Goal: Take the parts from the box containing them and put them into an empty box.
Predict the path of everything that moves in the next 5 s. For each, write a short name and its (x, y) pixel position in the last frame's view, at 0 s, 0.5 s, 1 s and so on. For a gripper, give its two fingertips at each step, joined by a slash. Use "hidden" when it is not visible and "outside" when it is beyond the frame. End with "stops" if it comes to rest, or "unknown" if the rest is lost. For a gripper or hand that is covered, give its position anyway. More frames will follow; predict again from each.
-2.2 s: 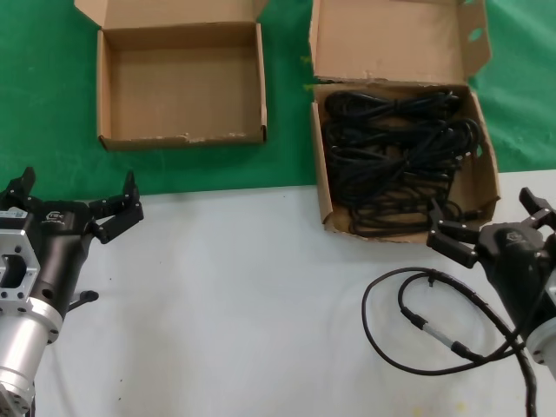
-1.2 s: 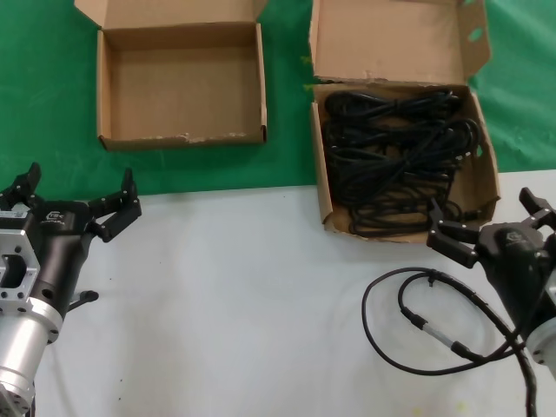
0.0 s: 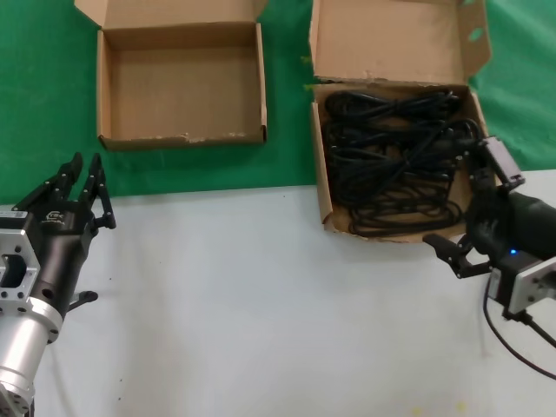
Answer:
robot's right gripper: (429, 236)/(441, 146) (431, 223)/(414, 144) (422, 215)/(408, 146) (413, 203)/(405, 154) (406, 183)/(403, 164) (404, 165)/(402, 157) (412, 158)/(411, 152) (408, 180)/(405, 163) (414, 191)/(408, 154) (412, 184)/(406, 148) (411, 174)/(408, 157)

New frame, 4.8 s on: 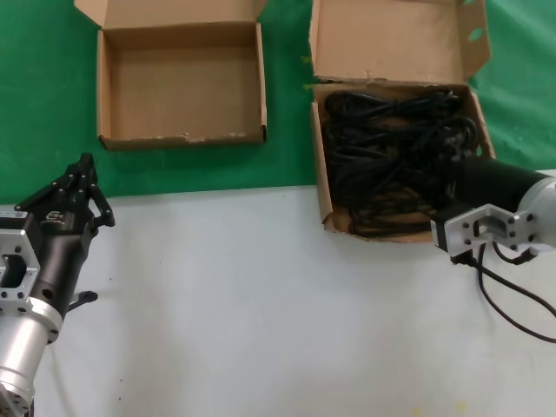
bundled black power cord: (405, 161) (405, 159) (405, 132) (403, 88) (301, 28) (213, 17) (182, 38) (186, 87) (187, 98) stops
robot's right gripper: (412, 176)/(407, 153) (411, 169)/(409, 159) (414, 157)/(413, 147) (414, 103)/(413, 92) (319, 16)/(317, 4) (213, 14)/(210, 3) (194, 48)/(191, 38) (196, 60)/(193, 44) (229, 33)/outside (297, 31)/outside (317, 49)/outside

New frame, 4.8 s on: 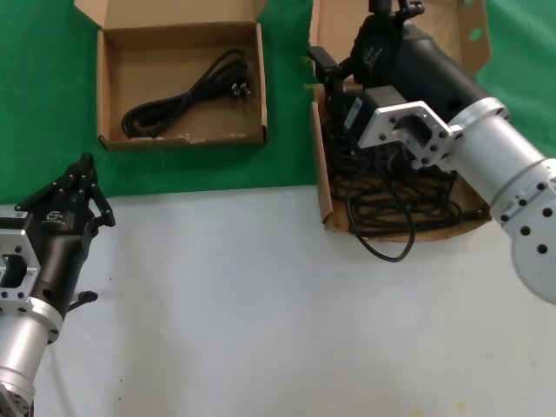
robot's left gripper: (84, 155)/(90, 155) (82, 155)/(92, 156) (69, 158)/(100, 159) (51, 163)/(112, 165) (33, 170)/(121, 172) (26, 174)/(123, 176) stops
robot's right gripper: (314, 43)/outside (319, 58)/outside (333, 87)/outside (353, 116)/(432, 41) (378, 144)/(466, 91) (407, 174)/(498, 143) (431, 198)/(521, 183) stops

